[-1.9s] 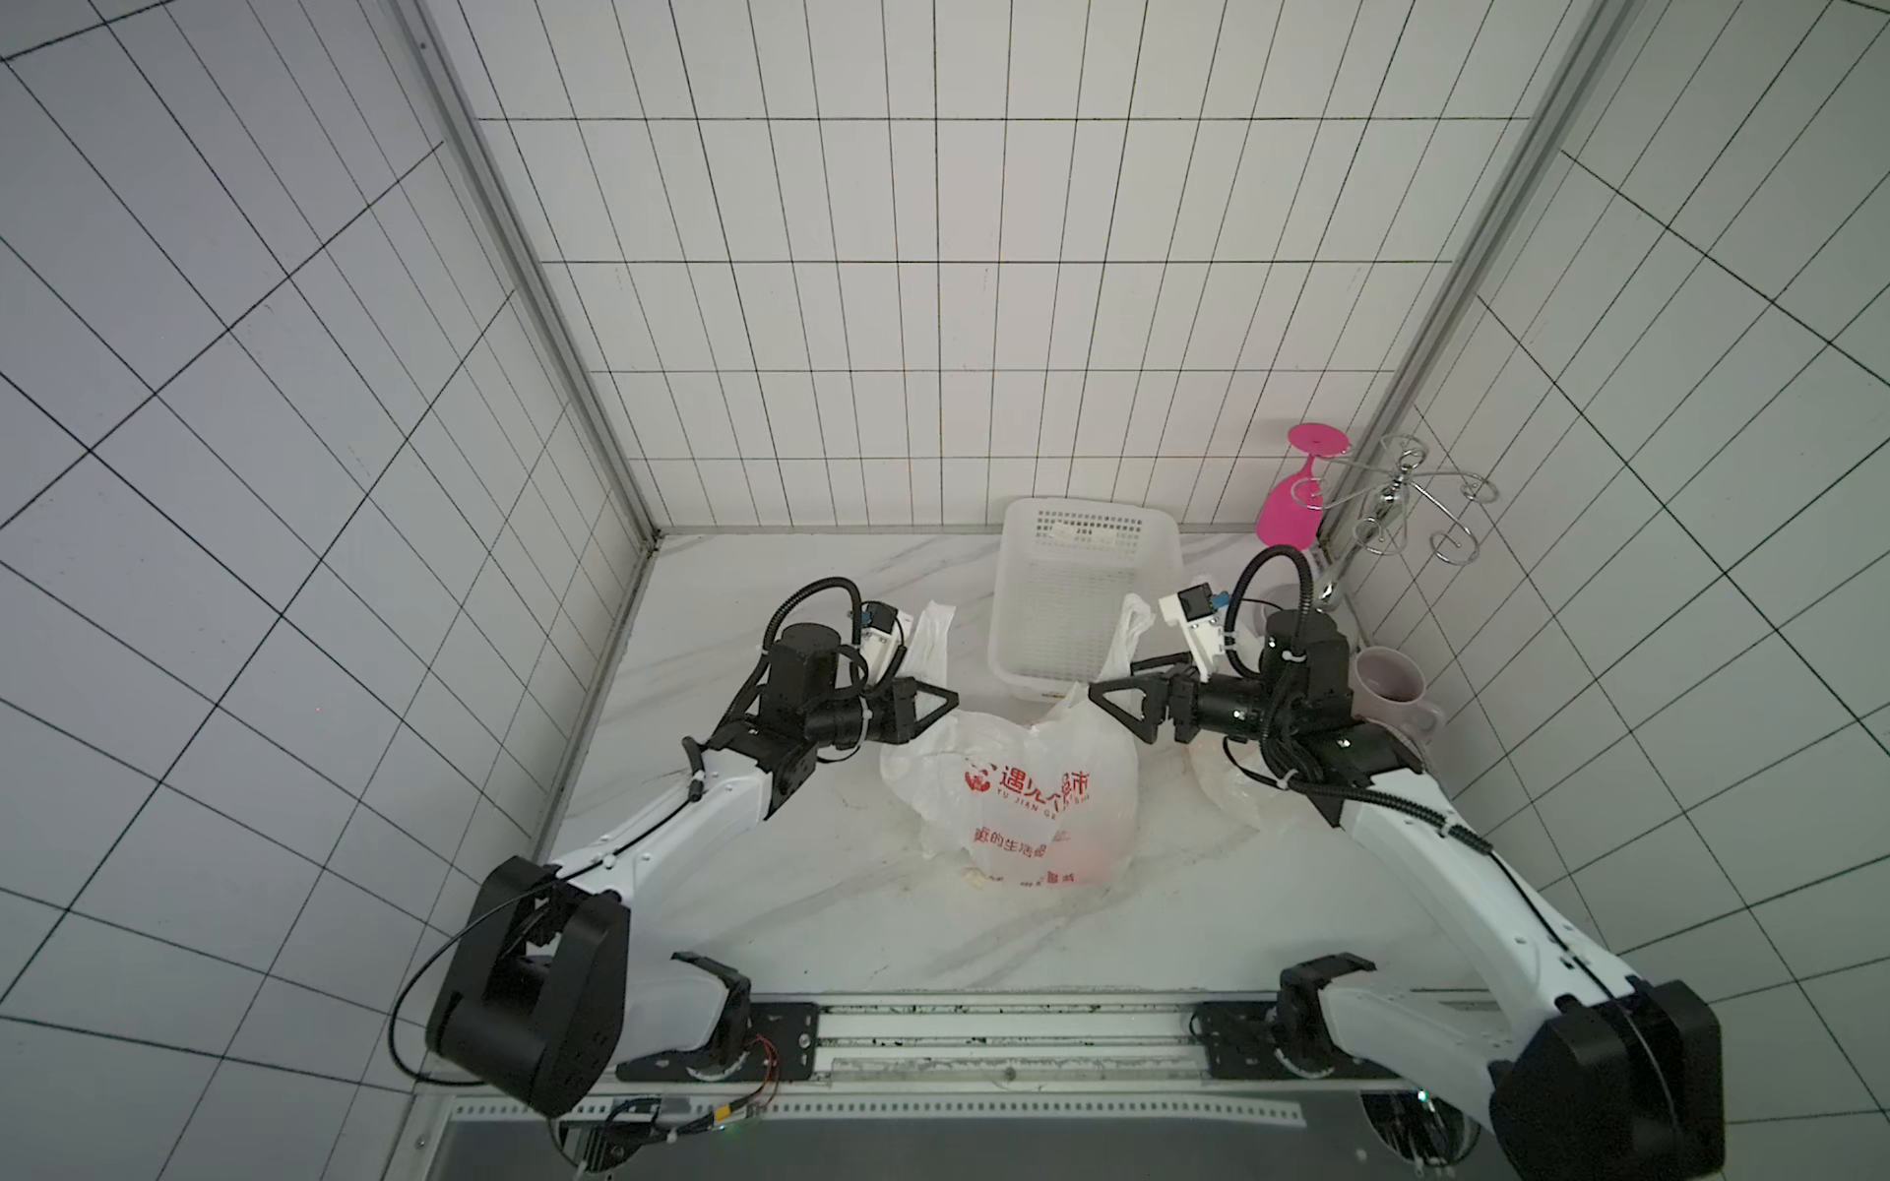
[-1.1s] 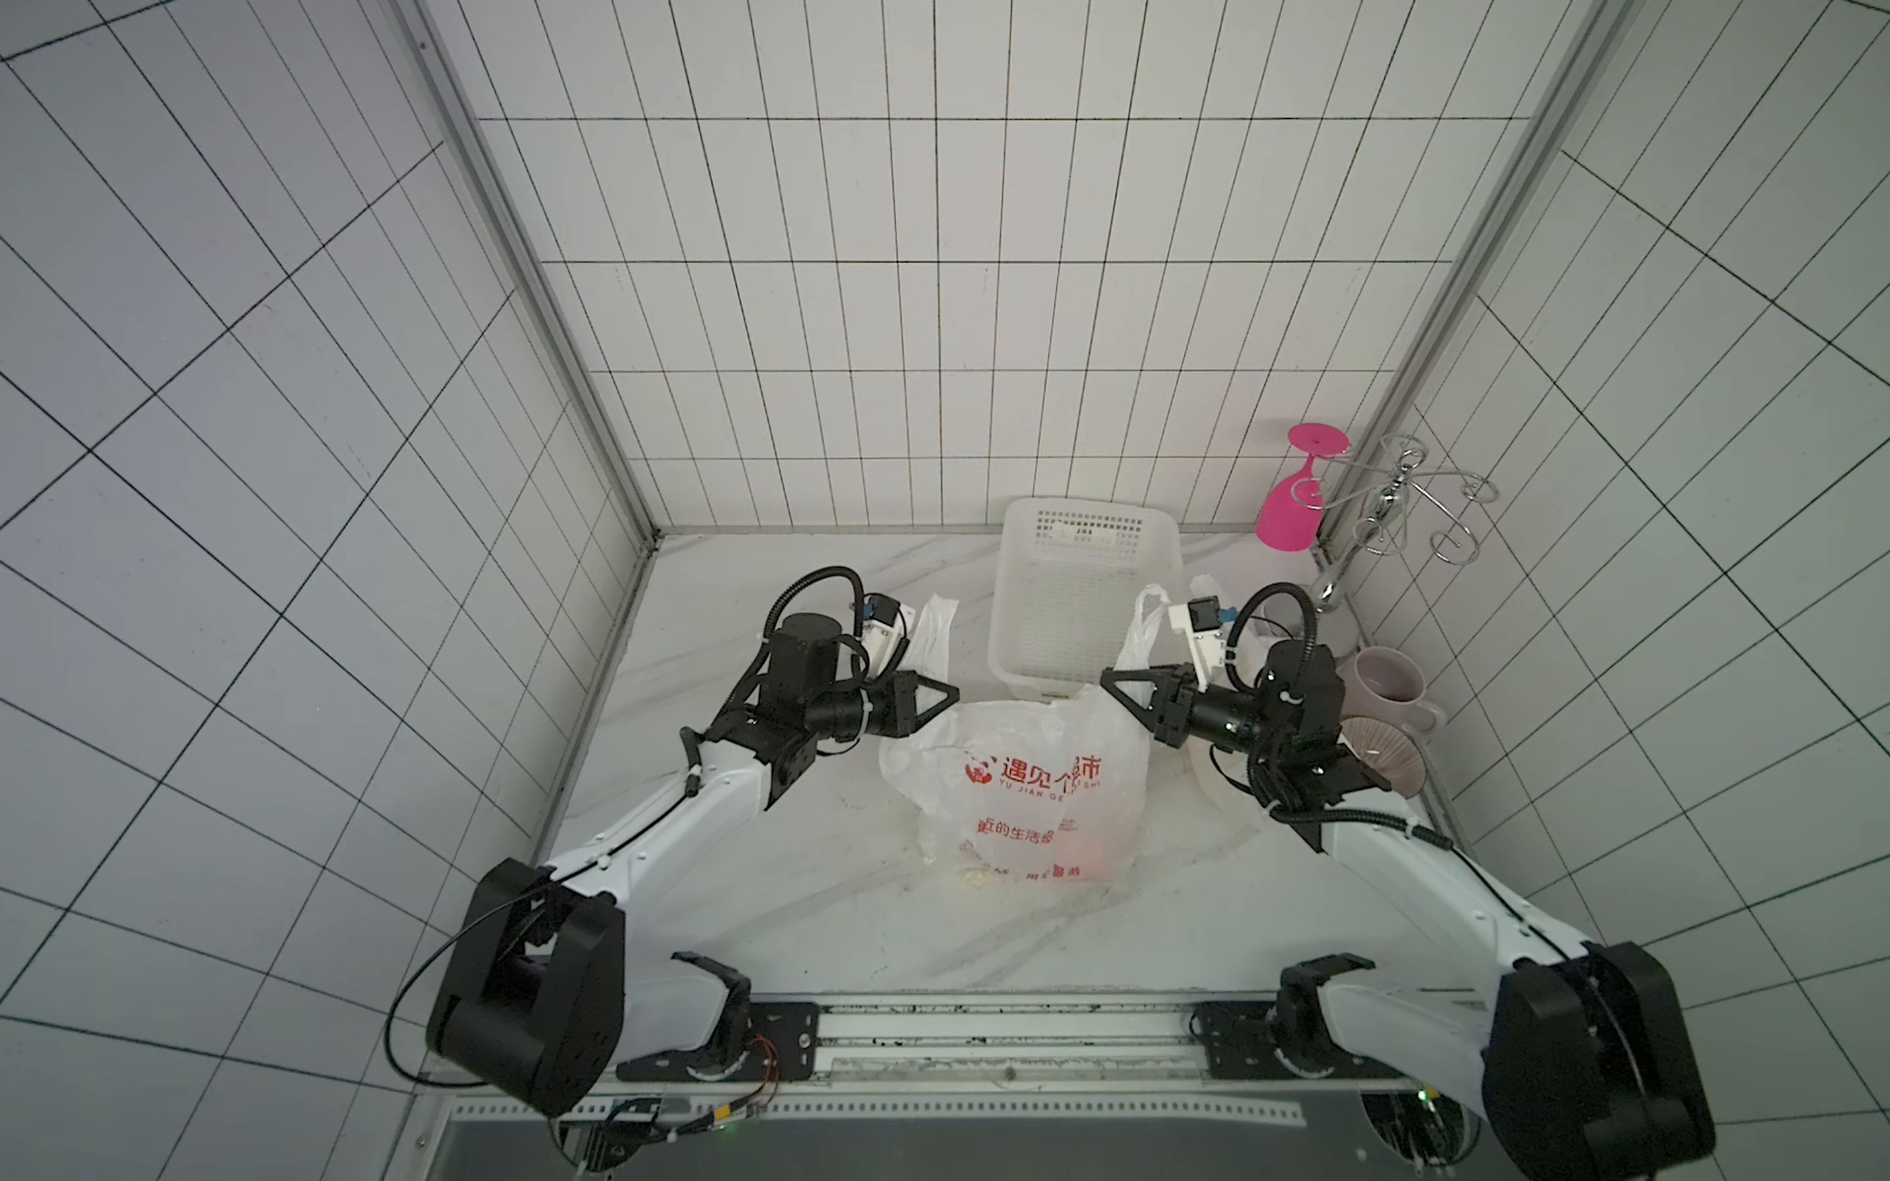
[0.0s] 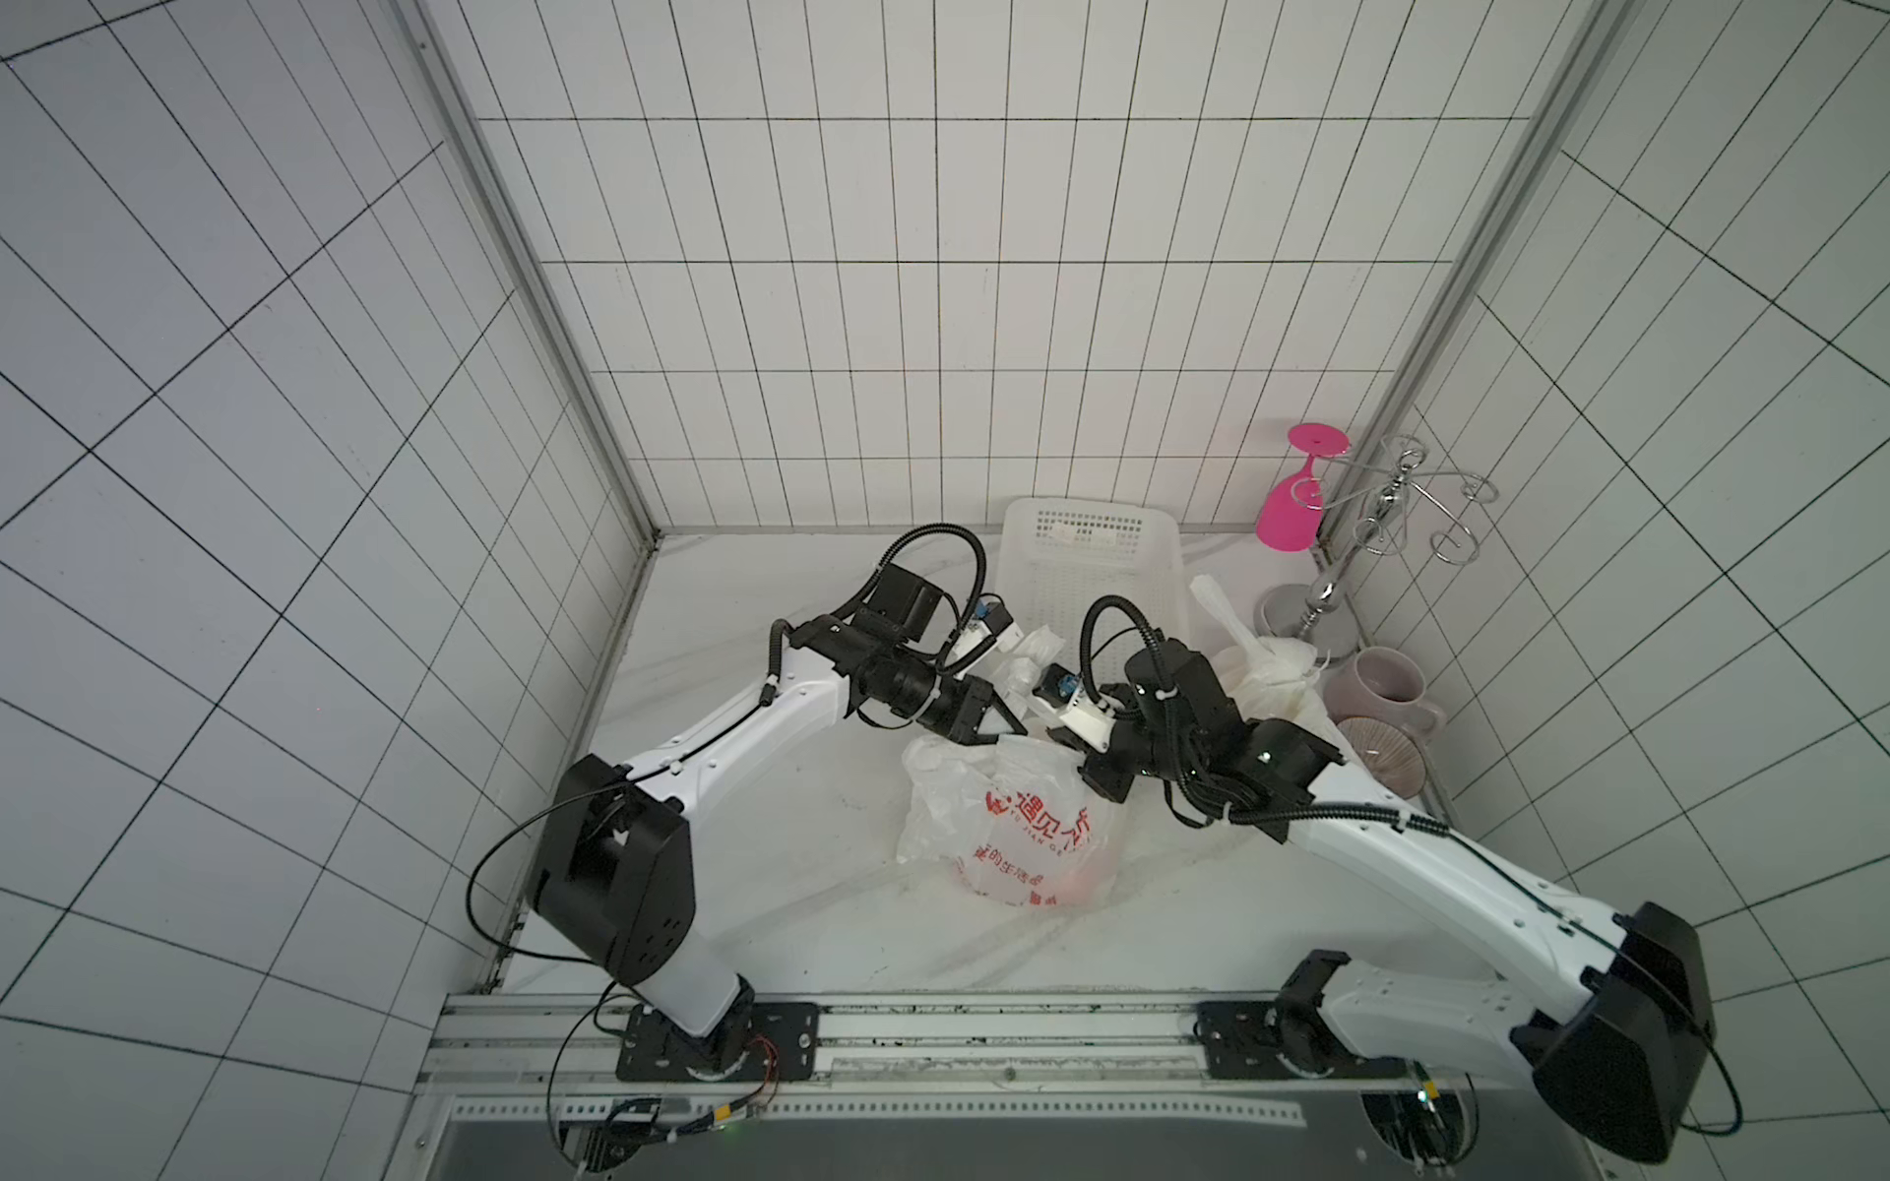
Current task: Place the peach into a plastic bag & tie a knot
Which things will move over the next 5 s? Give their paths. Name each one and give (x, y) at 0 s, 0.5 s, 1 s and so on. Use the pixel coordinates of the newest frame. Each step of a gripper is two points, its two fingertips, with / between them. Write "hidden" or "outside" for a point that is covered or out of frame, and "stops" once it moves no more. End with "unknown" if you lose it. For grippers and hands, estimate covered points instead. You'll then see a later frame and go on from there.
white plastic bag with red print: (1013, 809) (1013, 809) (1013, 803) (1013, 796) (1011, 789) (1003, 777) (996, 765) (986, 750) stops
robot's left gripper: (1021, 738)/(1025, 739) (1027, 733)/(1036, 739) (1032, 715)/(1043, 726) (1044, 714)/(1047, 716) (1026, 697)/(1026, 697) (1029, 667)/(1029, 667) (1028, 673)/(1028, 673) (1018, 663)/(1018, 663) (1020, 670)/(1020, 670) stops
robot's right gripper: (1049, 737)/(1050, 736) (1038, 736)/(1039, 735) (1032, 738)/(1033, 738) (1031, 739)/(1031, 738) (1066, 732)/(1090, 702) (1066, 587)/(1108, 582) (1034, 602)/(1062, 603) (1059, 626)/(1060, 626) (1060, 646)/(1079, 646) (1030, 632)/(1058, 635) (1055, 615)/(1055, 615)

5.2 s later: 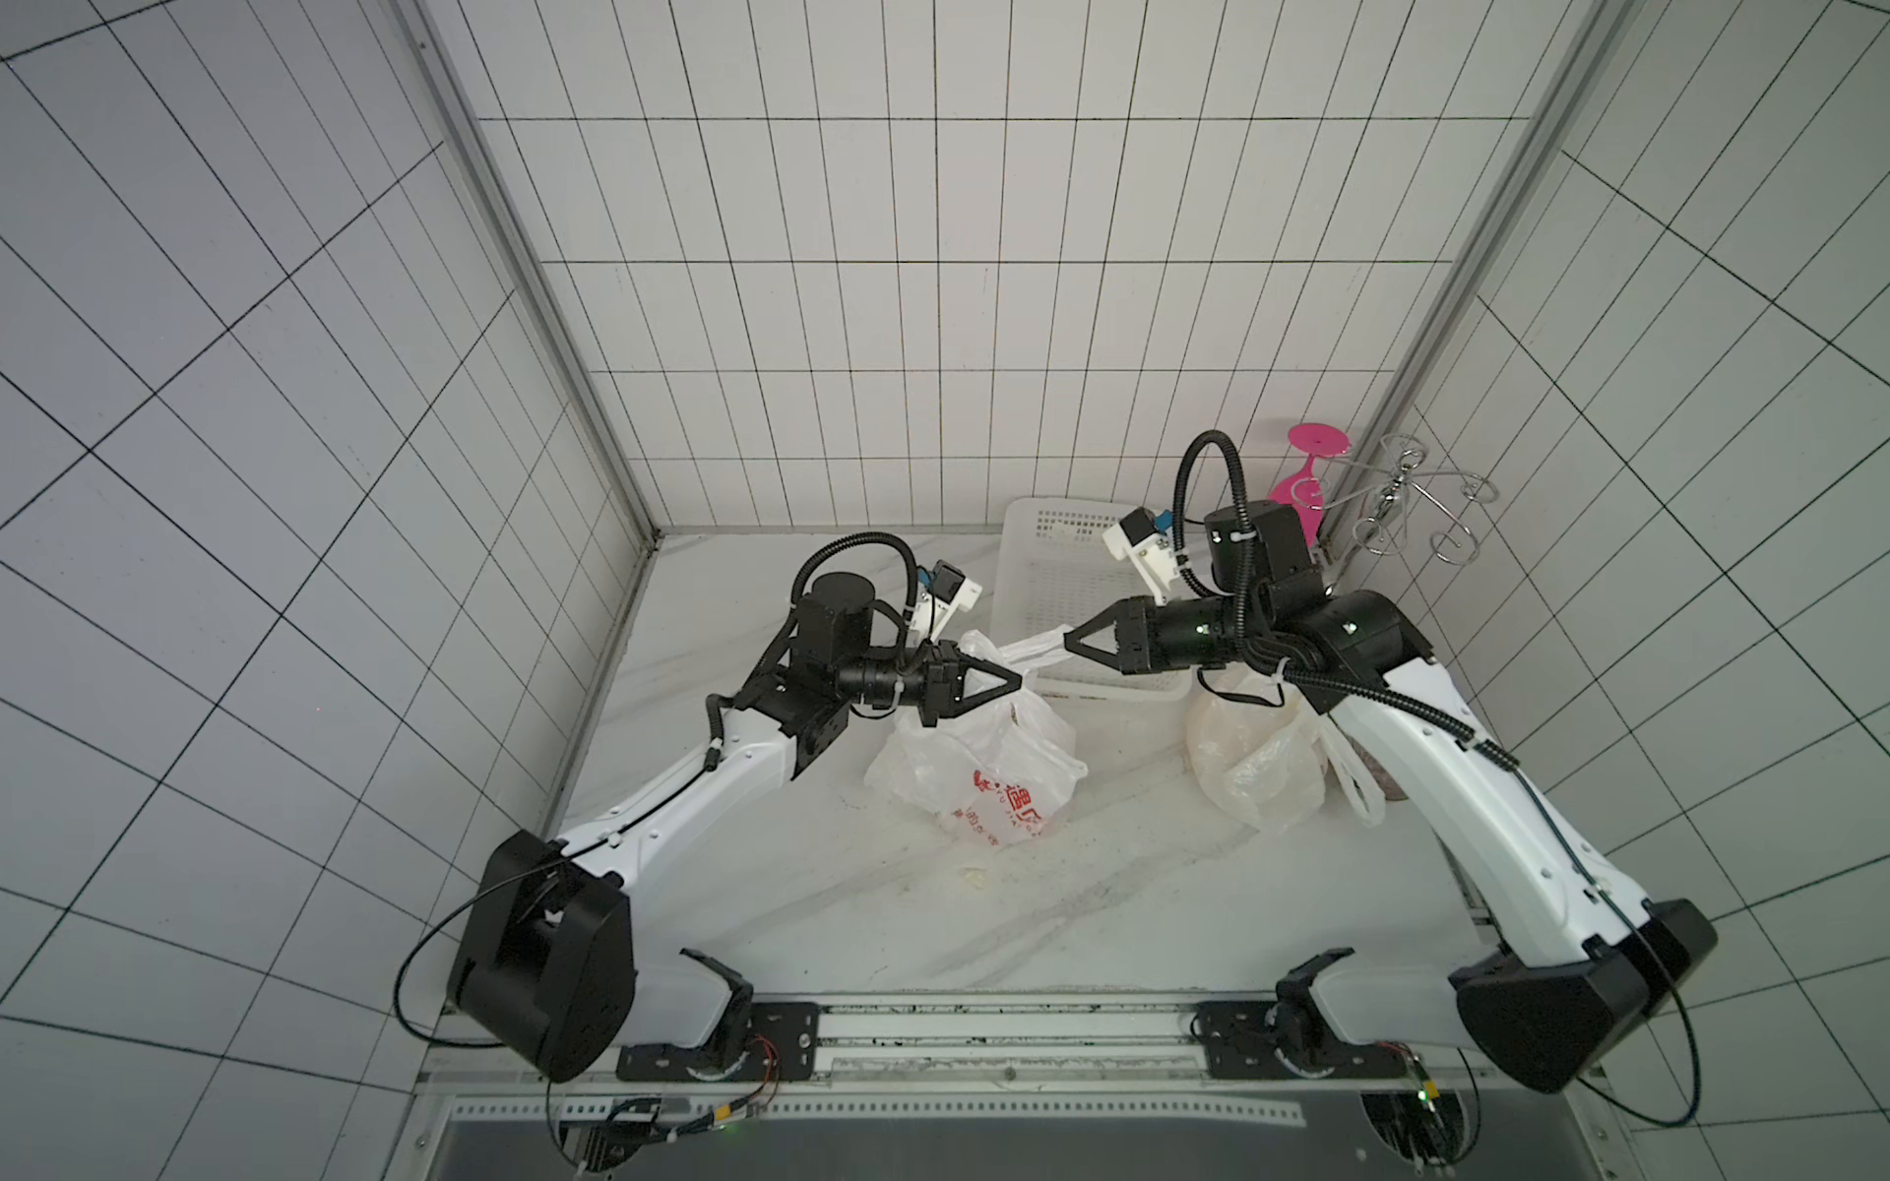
white plastic bag with red print: (983, 750) (983, 750) (981, 762) (978, 767) (973, 768) (972, 771) (977, 773) (975, 779) (976, 793) stops
robot's left gripper: (1018, 681)/(1019, 682) (1017, 681)/(1018, 682) (1021, 694)/(1022, 695) (1007, 701)/(1014, 708) (997, 706)/(1012, 723) (999, 711)/(1011, 721) (1006, 717)/(1006, 718) (1007, 719)/(1007, 719) (1014, 740)/(1014, 740) stops
robot's right gripper: (1067, 641)/(1068, 641) (1068, 677)/(1069, 677) (1020, 742)/(1020, 741) (1013, 740)/(1013, 740) (1009, 739)/(1010, 739) (1005, 751)/(1006, 751) (1004, 749)/(1013, 749) (1067, 754)/(1087, 737) (1036, 769)/(1051, 723) (1001, 781)/(1010, 740) (998, 772)/(1008, 739)

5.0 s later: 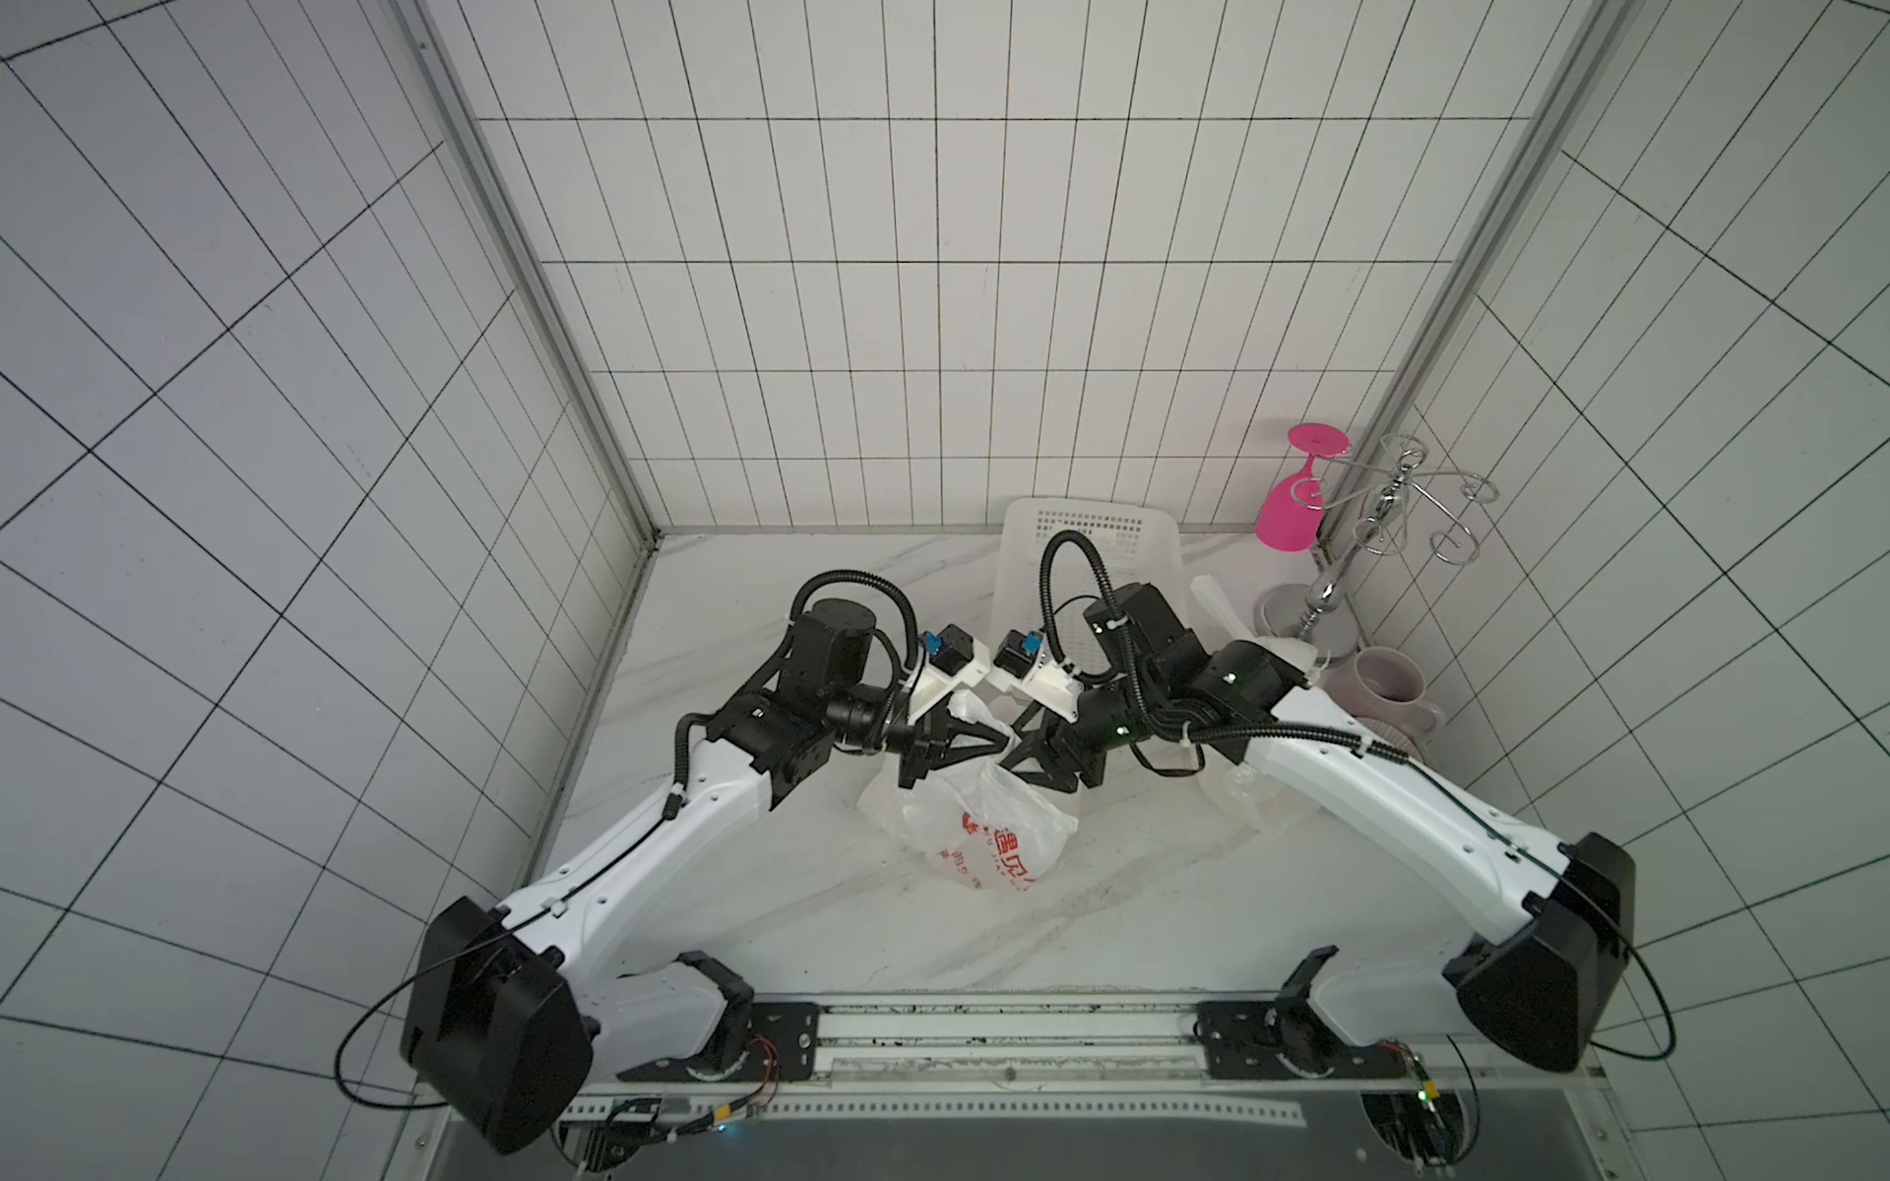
white plastic bag with red print: (974, 797) (973, 796) (984, 783) (976, 785) (980, 788) (958, 769) (950, 766) (943, 764) (937, 762) (946, 764) (958, 767)
robot's left gripper: (1011, 745)/(1011, 745) (1008, 735)/(1008, 735) (971, 726)/(978, 743) (984, 747)/(984, 747) (1013, 745)/(1018, 758) (946, 698)/(959, 719) (979, 708)/(992, 721) (969, 694)/(985, 711) (915, 678)/(925, 685) (915, 690)/(932, 701) (1003, 725)/(1023, 741)
robot's right gripper: (998, 773)/(1009, 740) (999, 756)/(1002, 750) (997, 705)/(998, 704) (992, 718)/(993, 716) (968, 682)/(968, 681) (987, 664)/(988, 663) (973, 665)/(974, 663) (962, 671)/(963, 671) (961, 675)/(962, 674) (961, 675)/(962, 674) (958, 660)/(959, 660)

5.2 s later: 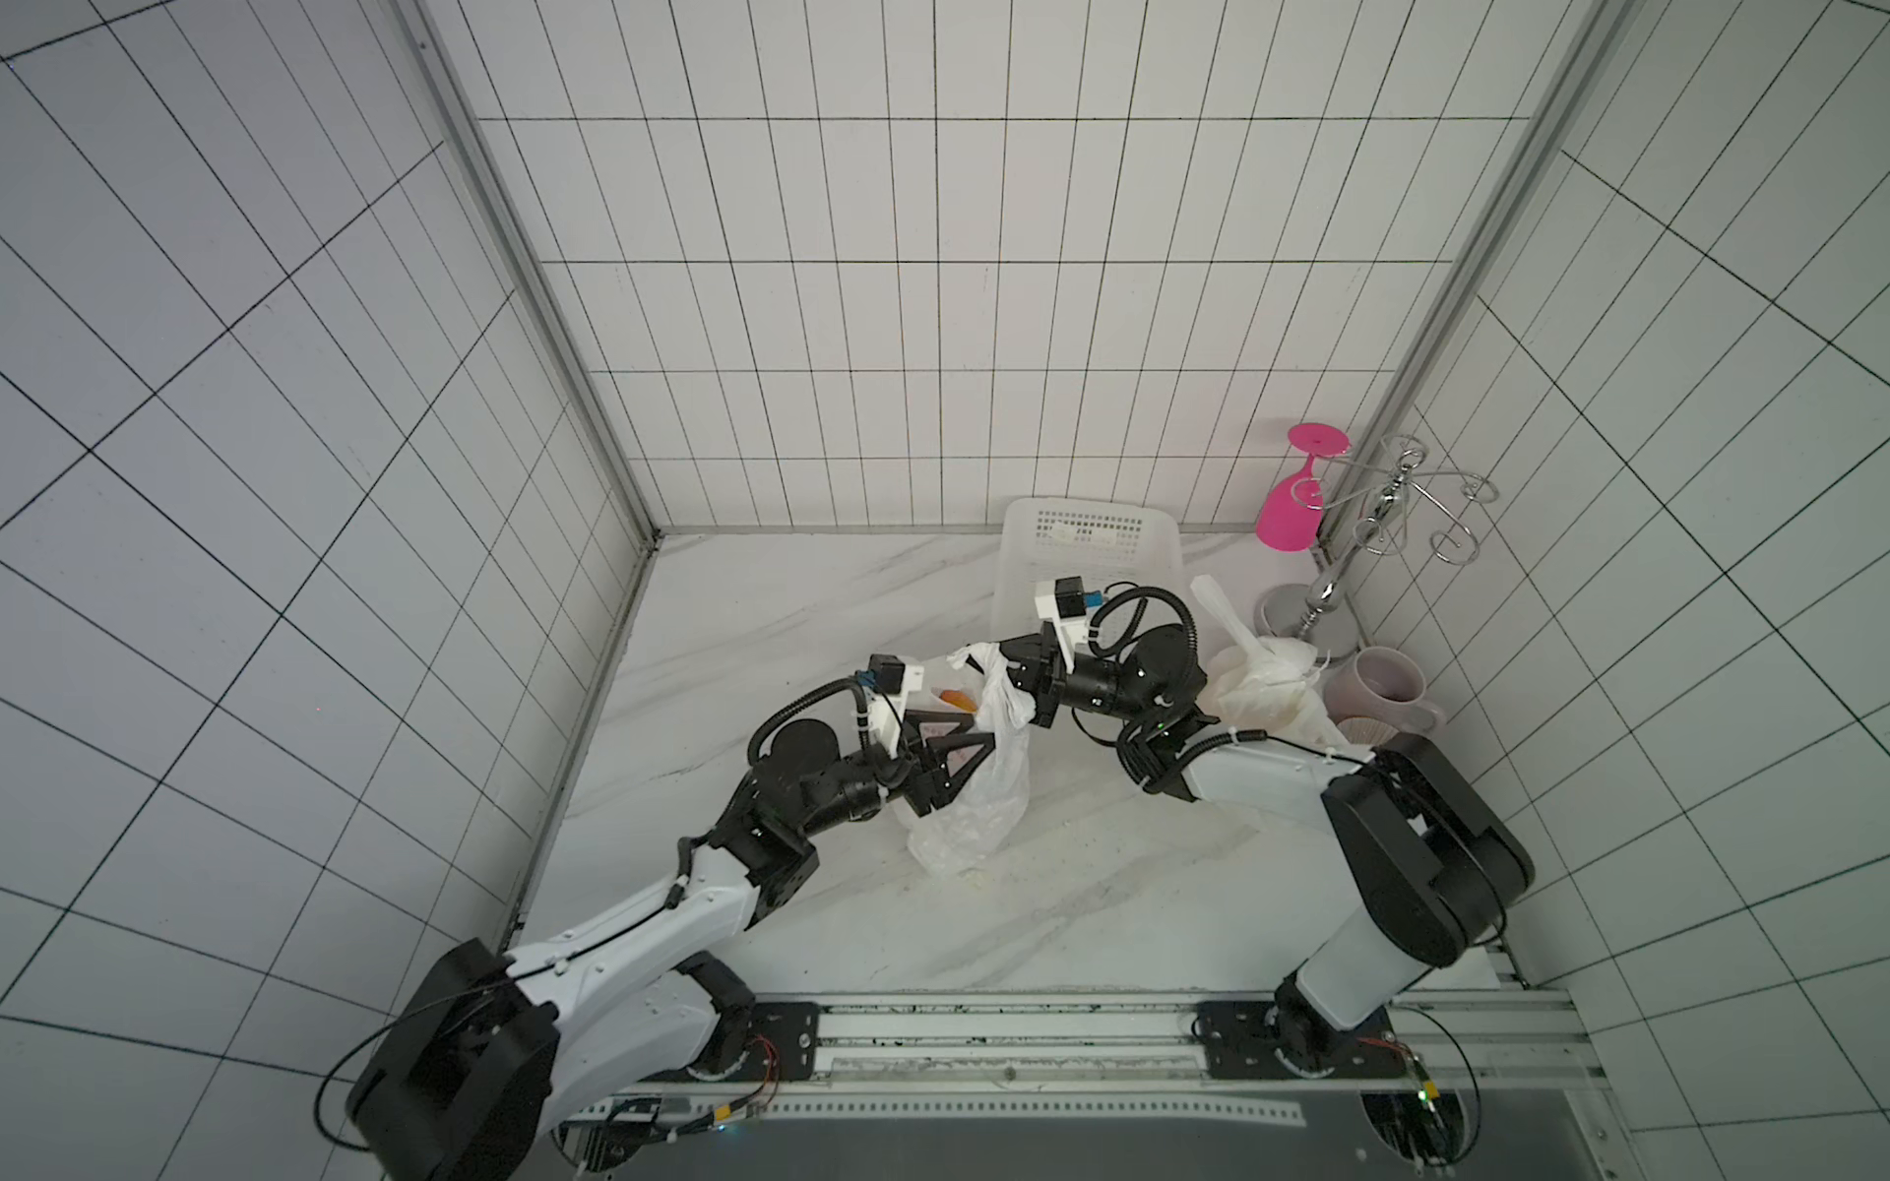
robot's left gripper: (973, 720)/(994, 739) (913, 686)/(922, 691) (948, 671)/(962, 679) (955, 672)/(966, 678) (963, 675)/(963, 675) (928, 658)/(933, 661) (950, 679)/(960, 686) (954, 670)/(963, 676) (957, 669)/(965, 676) (957, 670)/(957, 670) (948, 659)/(948, 659)
robot's right gripper: (967, 650)/(967, 650) (967, 654)/(967, 653) (966, 658)/(967, 658) (966, 660)/(966, 659) (964, 662)/(964, 661) (964, 666)/(964, 665) (964, 666)/(964, 666) (962, 669)/(962, 668) (961, 670)/(961, 669) (962, 669)/(964, 663) (1020, 671)/(1030, 660)

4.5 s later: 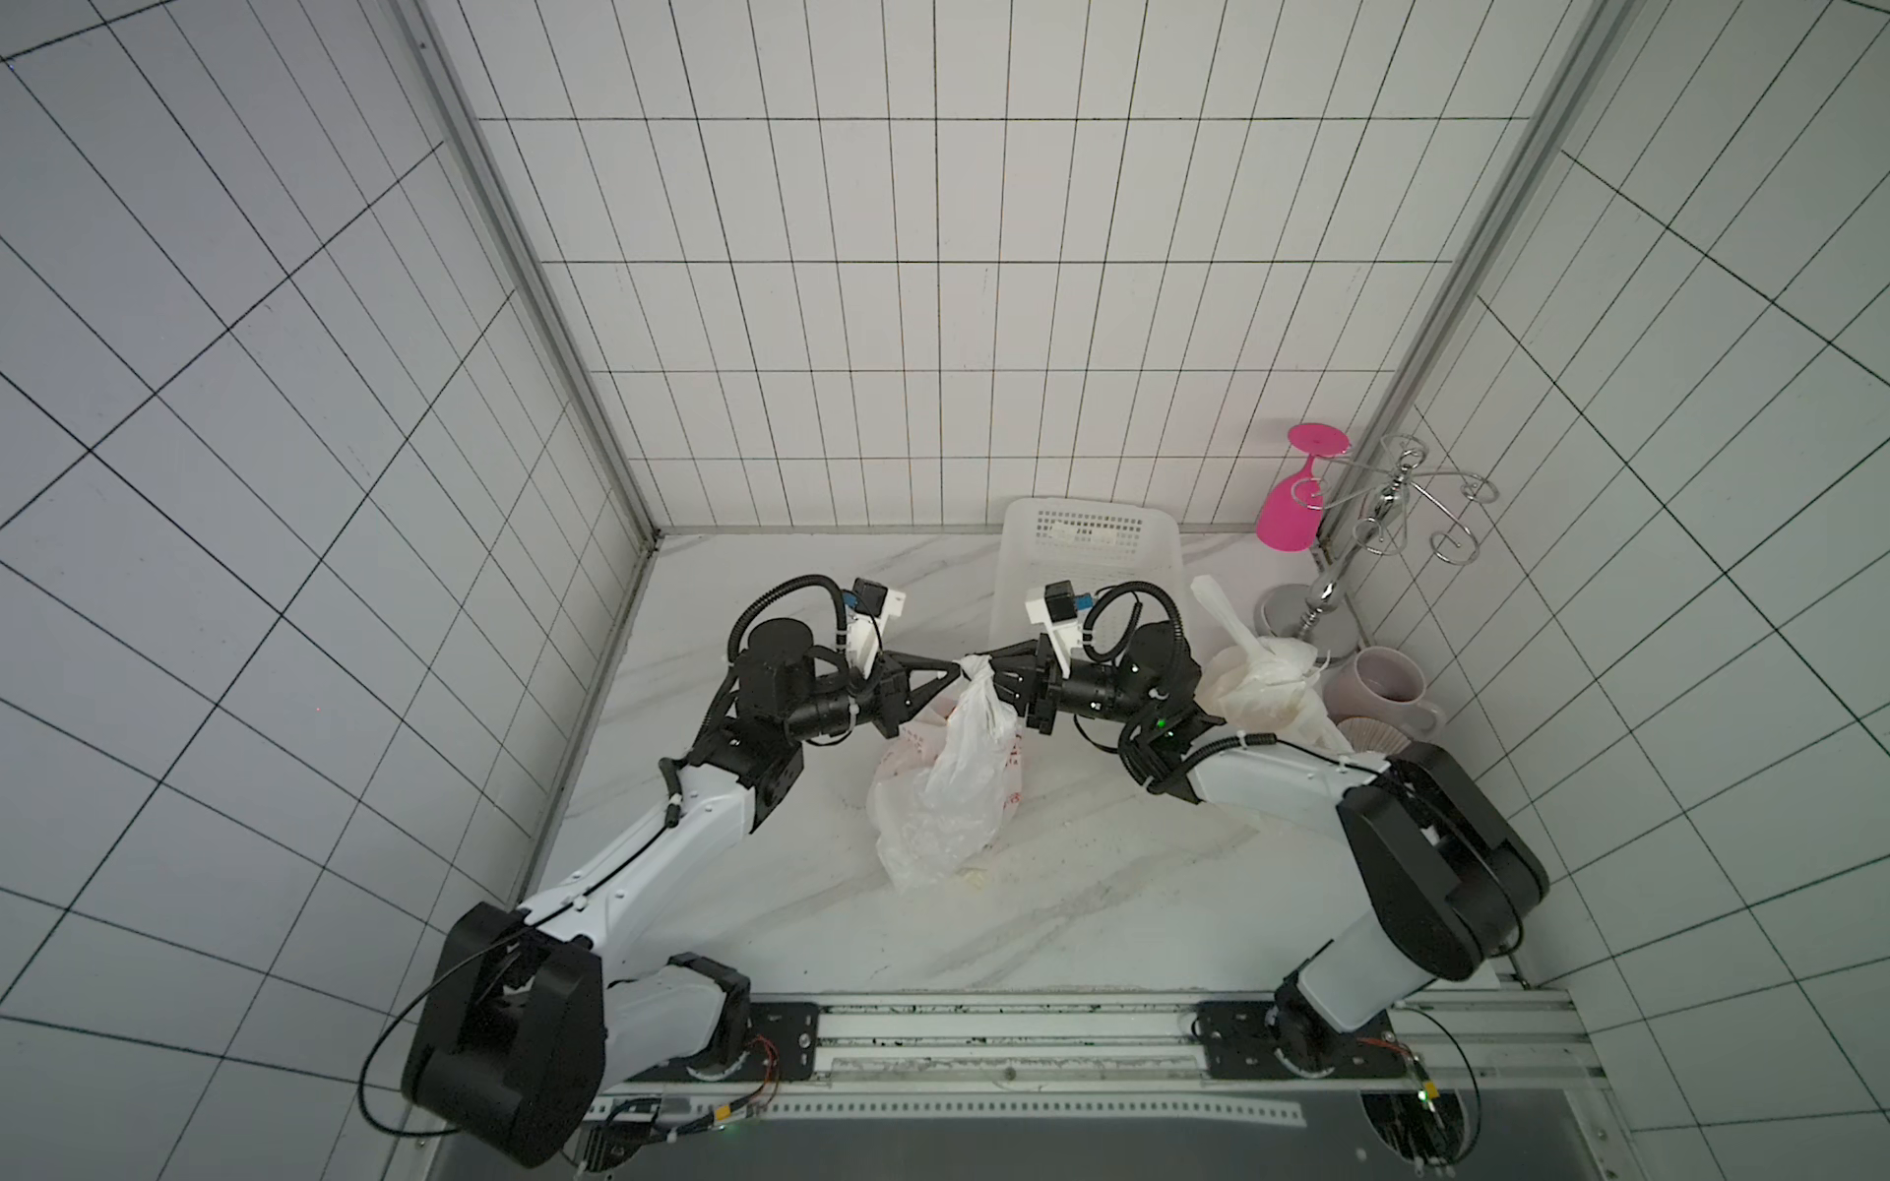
white plastic bag with red print: (945, 777) (930, 765) (921, 762) (930, 768) (939, 764) (957, 753) (984, 751) (996, 769) (990, 781) (984, 796) (981, 806)
robot's left gripper: (957, 670)/(957, 670) (948, 659)/(948, 659) (935, 648)/(935, 648) (939, 650)/(939, 650) (940, 655)/(940, 655) (931, 651)/(931, 651) (869, 668)/(869, 668) (833, 725)/(833, 725) (834, 715)/(835, 715) (776, 648)/(825, 642) (684, 654)/(749, 636)
robot's right gripper: (962, 669)/(964, 663) (1020, 671)/(1030, 660) (1016, 705)/(1054, 697) (969, 703)/(1013, 693) (968, 688)/(1002, 682) (999, 661)/(1000, 661) (1111, 703)/(1111, 703) (1156, 740)/(1157, 740) (1155, 745)/(1156, 745) (1116, 774)/(1173, 777) (1206, 653)/(1283, 658)

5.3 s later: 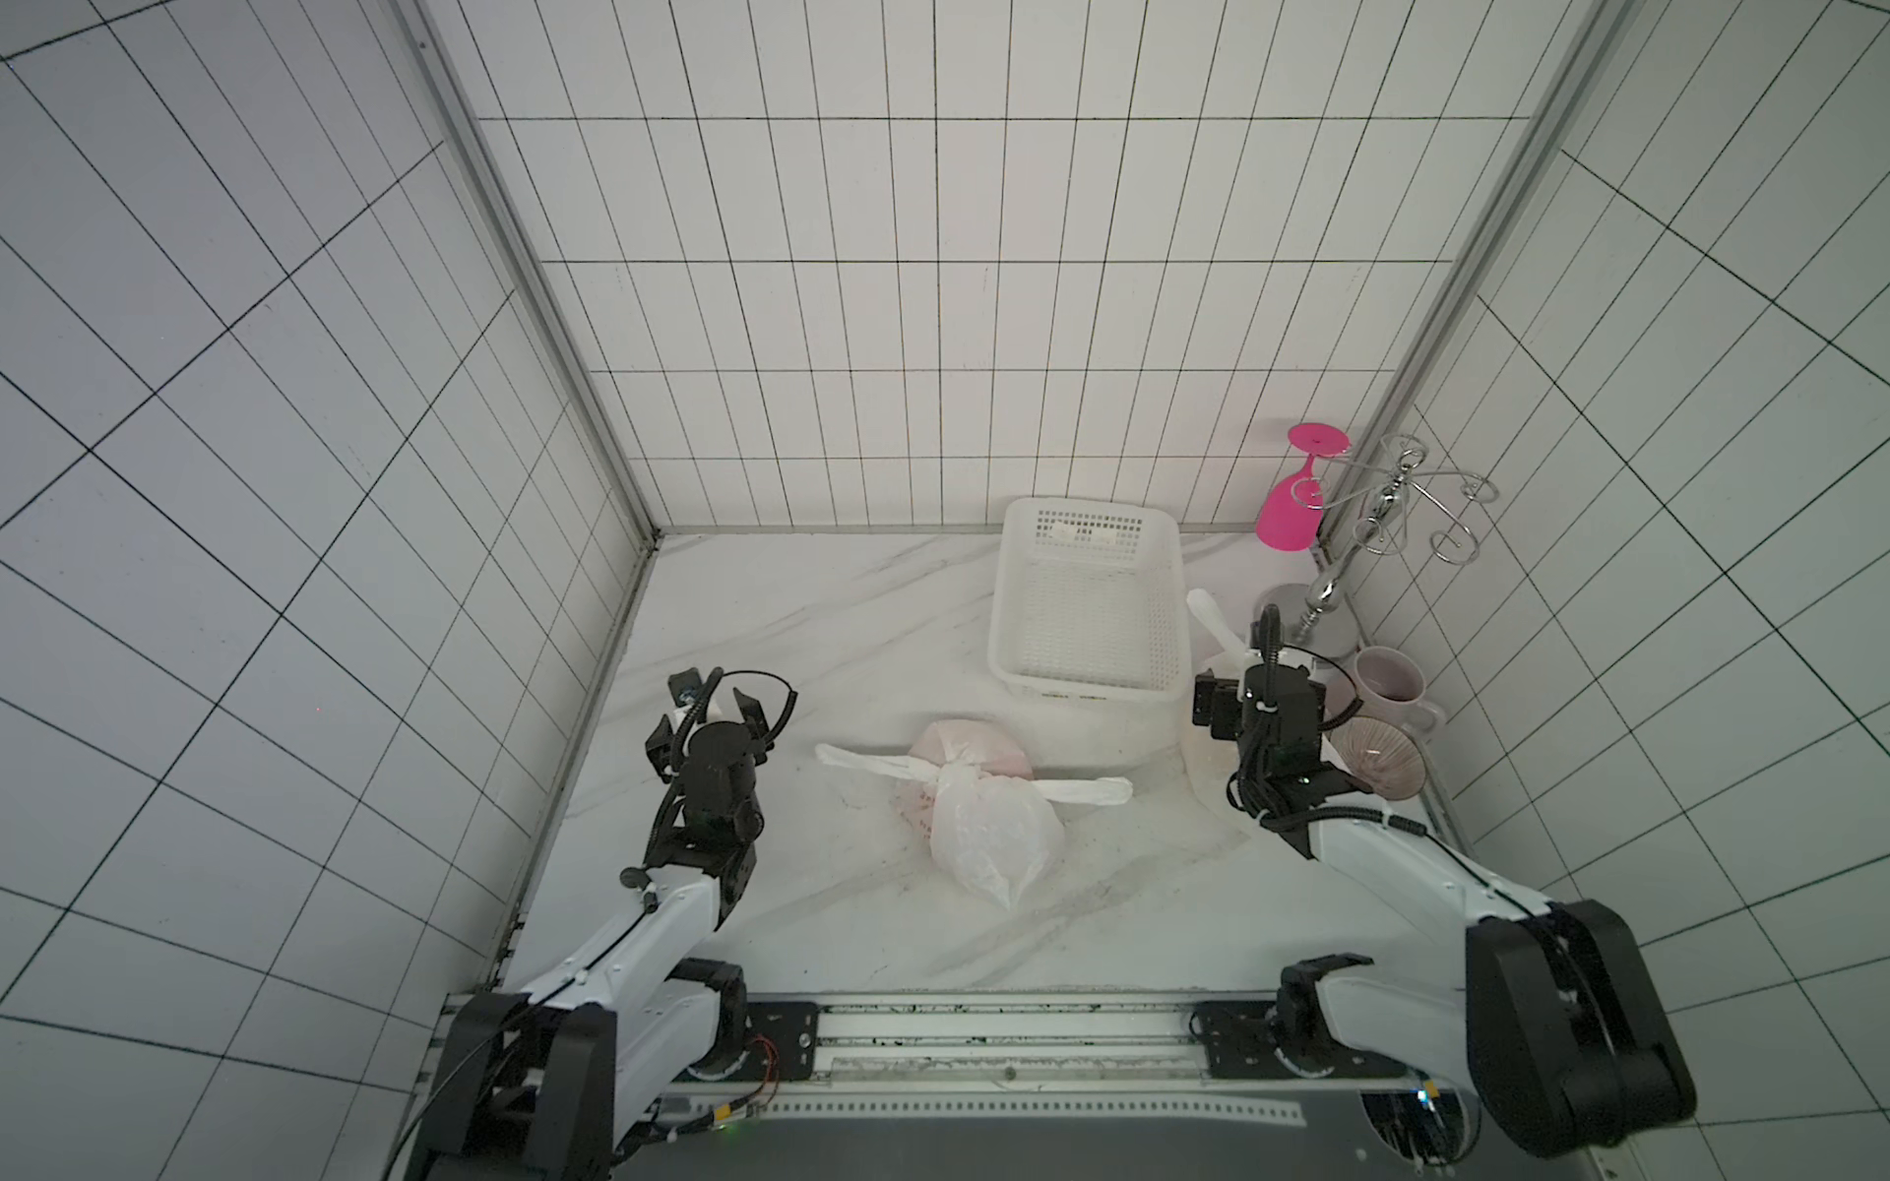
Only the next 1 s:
robot's left gripper: (668, 719)/(731, 695) (715, 696)/(783, 686) (740, 665)/(808, 661)

